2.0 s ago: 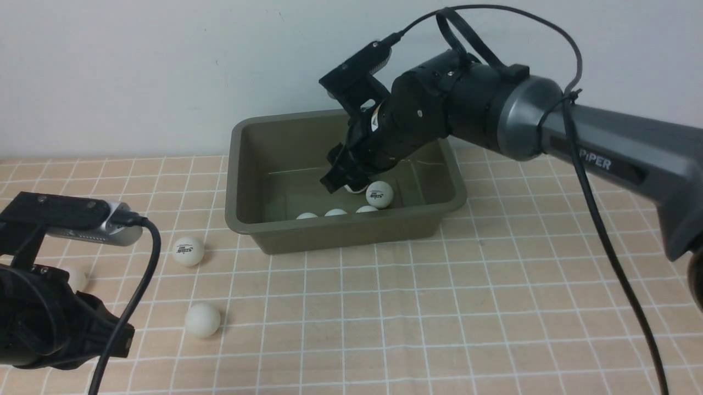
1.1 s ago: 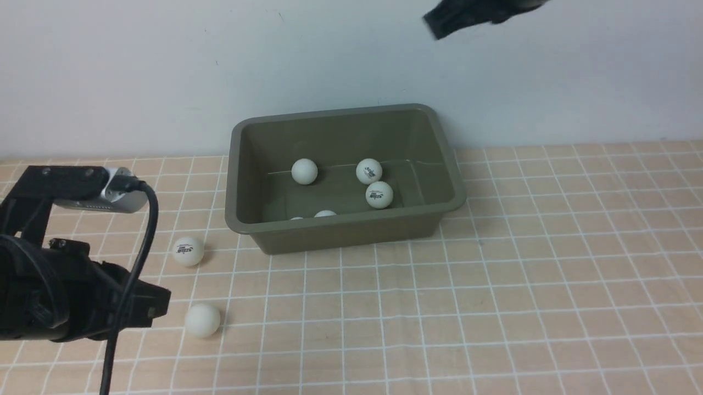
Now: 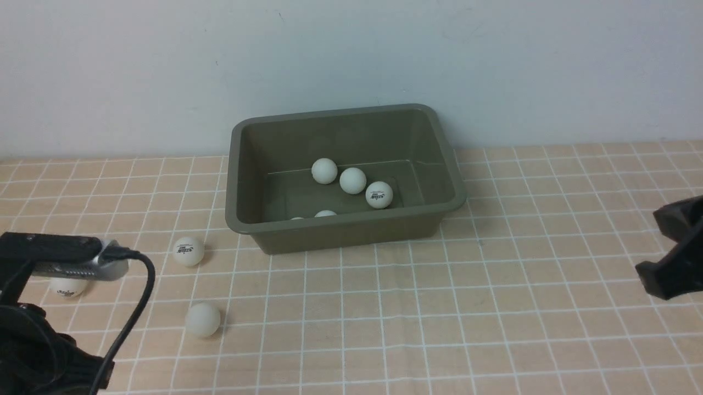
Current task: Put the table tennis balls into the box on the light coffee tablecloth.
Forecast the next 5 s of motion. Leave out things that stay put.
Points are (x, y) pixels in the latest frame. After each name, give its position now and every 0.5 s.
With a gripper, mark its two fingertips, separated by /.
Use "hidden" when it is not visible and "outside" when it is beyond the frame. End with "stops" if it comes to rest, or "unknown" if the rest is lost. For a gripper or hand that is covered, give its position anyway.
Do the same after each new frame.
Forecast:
white table tennis ball: (202, 319) (202, 319) (202, 319) (202, 319) (202, 319) (203, 320) (205, 323) (208, 325) (239, 318) (254, 174) (293, 150)
robot's left gripper: (87, 389)/(88, 390) (89, 331)/(107, 330) (103, 322)/(155, 322) (149, 303)/(191, 306) (184, 295)/(224, 299) (185, 310)/(225, 313) (192, 311)/(231, 310) (203, 315)/(227, 314) (239, 313)/(258, 310) (260, 131)/(276, 127) (297, 133)/(319, 141)
robot's right gripper: (671, 215)/(671, 215) (700, 207)/(700, 207) (700, 207)/(701, 207) outside outside outside outside outside outside outside (698, 194)/(698, 194)

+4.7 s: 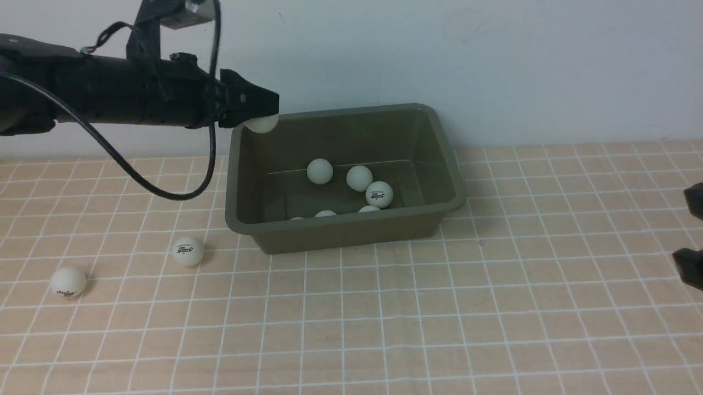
white table tennis ball: (260, 116) (305, 166) (308, 192) (310, 207) stops
white table tennis ball: (68, 282) (68, 282) (68, 282) (68, 282) (68, 282) (68, 282) (67, 282) (66, 282) (70, 273) (79, 250) (216, 149)
robot's left gripper: (258, 103)/(278, 104) (296, 147)/(320, 155) (295, 142)/(319, 149) (123, 108)/(153, 110) (10, 231)/(49, 231) (29, 269)/(65, 270) (18, 262)/(63, 264) (35, 282)/(81, 283) (46, 284)/(87, 285) (51, 285)/(83, 285) (231, 137)/(253, 136)
robot's right gripper: outside (697, 194)/(697, 194) (696, 195)/(696, 195) (695, 194)/(695, 194) (682, 179)/(682, 179) stops

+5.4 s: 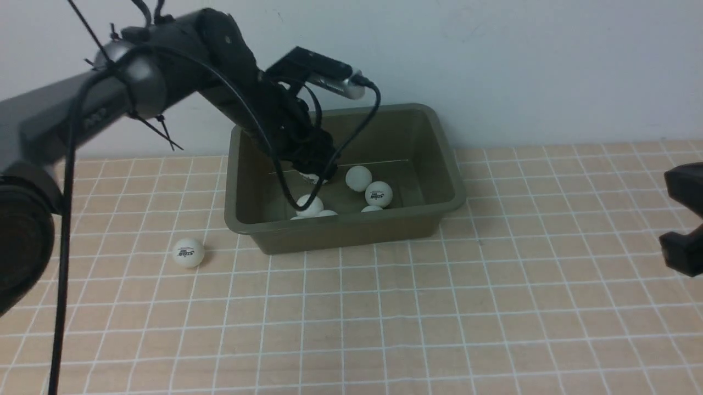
white table tennis ball: (359, 178) (364, 172) (372, 162) (372, 163) stops
white table tennis ball: (310, 207) (302, 204) (301, 201) (310, 201) (325, 202) (337, 203) (345, 206) stops
white table tennis ball: (313, 168) (339, 194) (353, 188) stops
white table tennis ball: (189, 252) (189, 252) (189, 252) (189, 252) (189, 252) (189, 252) (153, 172) (257, 104) (302, 178) (318, 204) (322, 202)
robot's left gripper: (309, 159)/(331, 171) (298, 146)/(327, 163) (149, 146)/(185, 153) (155, 238)/(189, 245) (175, 244)/(207, 252) (180, 257)/(210, 264) (131, 198)/(158, 208) (268, 100)/(293, 101) (289, 178)/(321, 182) (296, 56)/(299, 56) outside
robot's right gripper: (682, 178)/(683, 178) (682, 178)/(682, 178) (682, 178)/(682, 178) (682, 178)/(682, 178) (682, 177)/(682, 177) (682, 177)/(682, 177) (682, 177)/(682, 177) (682, 177)/(682, 177) (682, 179)/(682, 179) (690, 186)/(690, 185) outside

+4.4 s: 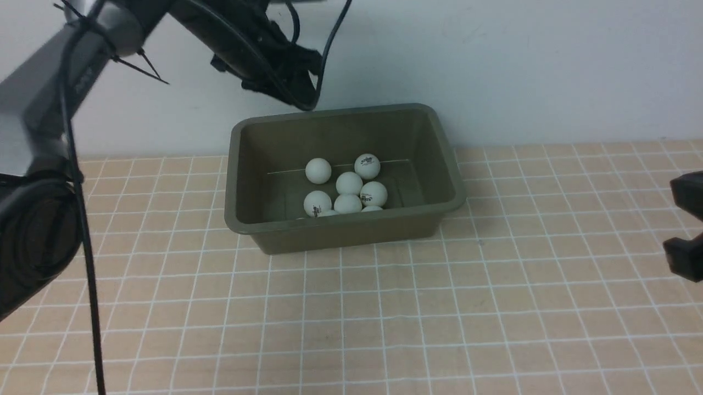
robot's left gripper: (297, 98)/(312, 99) outside (158, 117)/(158, 117) (132, 265)/(132, 265) (128, 267)/(128, 267) (6, 303)/(6, 303) (32, 384)/(32, 384) outside stops
robot's right gripper: (689, 187)/(689, 187) outside outside outside outside outside outside outside outside outside outside

